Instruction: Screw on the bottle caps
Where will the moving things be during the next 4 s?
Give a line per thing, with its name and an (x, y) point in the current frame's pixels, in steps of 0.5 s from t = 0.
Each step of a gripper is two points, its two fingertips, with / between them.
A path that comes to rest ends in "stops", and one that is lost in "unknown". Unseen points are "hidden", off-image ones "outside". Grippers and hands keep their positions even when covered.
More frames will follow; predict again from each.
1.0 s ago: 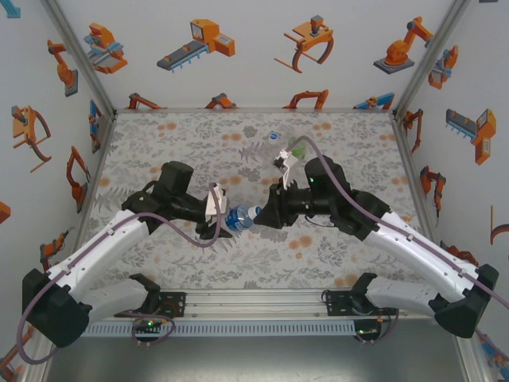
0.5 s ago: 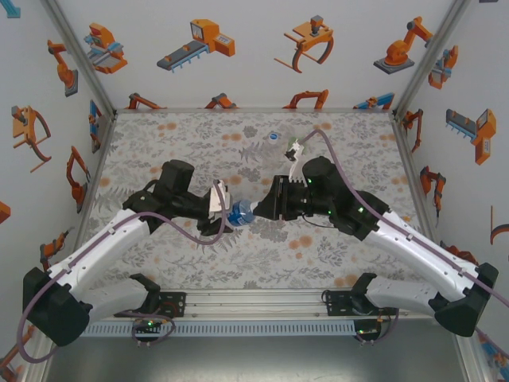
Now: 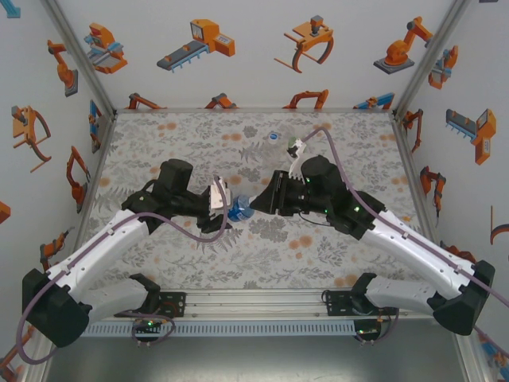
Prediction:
blue-labeled plastic bottle: (238, 209) (238, 209) (251, 199) (253, 180) (251, 160) (247, 149) stops
white and blue bottle cap: (254, 202) (254, 201) (262, 191) (259, 171) (253, 150) (247, 138) stops
robot's left gripper: (238, 204)/(238, 222) (238, 204)/(238, 221) (235, 192)/(237, 224) (225, 179)/(234, 210) (222, 177)/(232, 207) (222, 178)/(232, 208) (222, 178)/(234, 206) (199, 177)/(220, 196) (159, 188)/(186, 194)
robot's right gripper: (255, 189)/(264, 191) (253, 187)/(260, 189) (261, 180)/(269, 182) (250, 144)/(259, 143) (244, 135)/(252, 132) (240, 136)/(255, 130) (255, 130)/(275, 122) (311, 160)/(341, 153) (347, 185)/(375, 188)

